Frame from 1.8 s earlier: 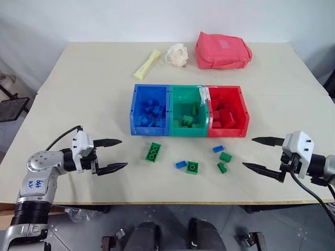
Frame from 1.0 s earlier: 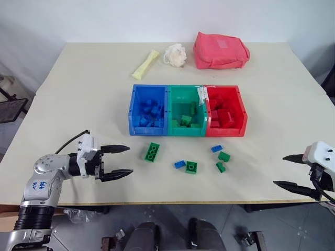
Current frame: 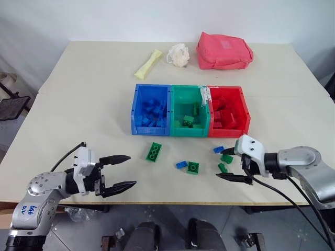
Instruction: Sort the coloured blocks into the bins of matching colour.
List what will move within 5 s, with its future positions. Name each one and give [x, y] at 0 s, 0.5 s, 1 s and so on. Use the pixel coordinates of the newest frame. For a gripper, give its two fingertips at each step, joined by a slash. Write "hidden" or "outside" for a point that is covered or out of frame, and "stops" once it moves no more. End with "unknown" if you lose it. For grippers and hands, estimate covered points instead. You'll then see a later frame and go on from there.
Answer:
small narrow green block: [222, 167] [222, 167] [224, 170] [224, 167] [198, 107] [178, 107] stops
small green block: [227, 158] [227, 160] [227, 155] [227, 155] [227, 155] [227, 155] [227, 155] [227, 155] [224, 148] [206, 127] [184, 108]
left gripper: [131, 157]/[137, 182] [134, 154]/[140, 178] [134, 153]/[140, 177] [135, 151]/[141, 176] [136, 130]/[148, 151] [144, 131]/[154, 154] [145, 137]/[153, 161] [147, 144]/[152, 168] [145, 144]/[150, 169] [141, 136]/[150, 159] [144, 135]/[153, 159]
right gripper: [220, 152]/[215, 175] [218, 162]/[215, 185] [219, 162]/[216, 181] [221, 163]/[219, 171] [197, 105]/[195, 110] [199, 93]/[188, 115] [210, 114]/[202, 133] [221, 135]/[215, 152] [225, 143]/[221, 155] [209, 120]/[205, 132] [202, 110]/[196, 129]

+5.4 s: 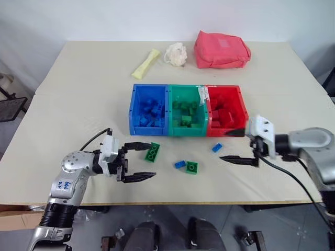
small blue block: [217, 148] [217, 148] [217, 149] [214, 148] [200, 136] [162, 111] [152, 110] stops
square green block: [193, 167] [193, 167] [193, 167] [193, 167] [192, 167] [190, 167] [190, 167] [190, 167] [190, 167] [190, 144] [191, 116]
left gripper: [153, 146]/[157, 174] [155, 148]/[156, 175] [153, 148]/[156, 175] [148, 147]/[154, 174] [141, 138]/[150, 162] [130, 128]/[144, 149] [133, 135]/[144, 158] [143, 151]/[148, 178] [145, 158]/[148, 186] [151, 159]/[153, 186] [156, 155]/[158, 183]
right gripper: [224, 133]/[219, 157] [245, 149]/[239, 171] [221, 141]/[215, 158] [213, 142]/[211, 153] [199, 130]/[196, 141] [164, 102]/[158, 119] [176, 114]/[170, 139] [204, 147]/[204, 173] [194, 155]/[195, 180] [191, 136]/[189, 156] [195, 110]/[188, 123]

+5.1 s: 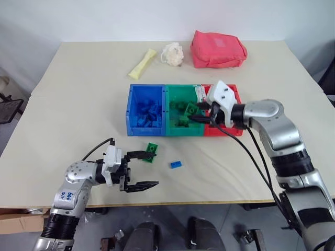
square green block: [191, 110] [180, 112] [177, 114] [180, 115] stops
small blue block: [176, 165] [176, 165] [176, 165] [178, 165] [178, 165] [178, 163] [166, 128] [158, 106] stops
left gripper: [157, 155]/[159, 183] [155, 151]/[160, 177] [135, 164]/[145, 189] [159, 156]/[168, 181] [179, 154]/[184, 174] [179, 158]/[181, 167] [165, 126]/[168, 131] [154, 100]/[163, 111] [137, 125]/[146, 144] [124, 149]/[132, 172] [141, 144]/[153, 164]
right gripper: [195, 105]/[187, 117] [195, 107]/[191, 130] [214, 134]/[216, 159] [212, 142]/[215, 167] [218, 145]/[216, 171] [221, 145]/[218, 170] [227, 136]/[222, 161] [231, 128]/[224, 153] [228, 130]/[224, 155] [226, 134]/[224, 160] [225, 135]/[224, 160]

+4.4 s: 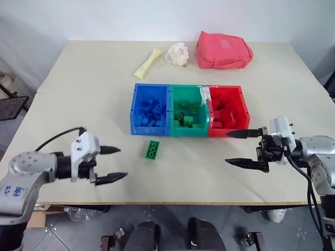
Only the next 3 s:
long green block: [153, 150] [153, 150] [154, 150] [166, 144] [197, 105] [193, 108] [188, 110]
left gripper: [121, 150]/[128, 174] [138, 145]/[149, 166] [153, 142]/[165, 159] [164, 139]/[172, 149] [193, 100]/[204, 111] [174, 114]/[183, 132] [147, 130]/[154, 154]
right gripper: [226, 134]/[225, 160] [225, 135]/[224, 160] [226, 136]/[225, 161] [233, 134]/[228, 158] [243, 123]/[229, 145] [242, 121]/[229, 143] [240, 122]/[232, 145]

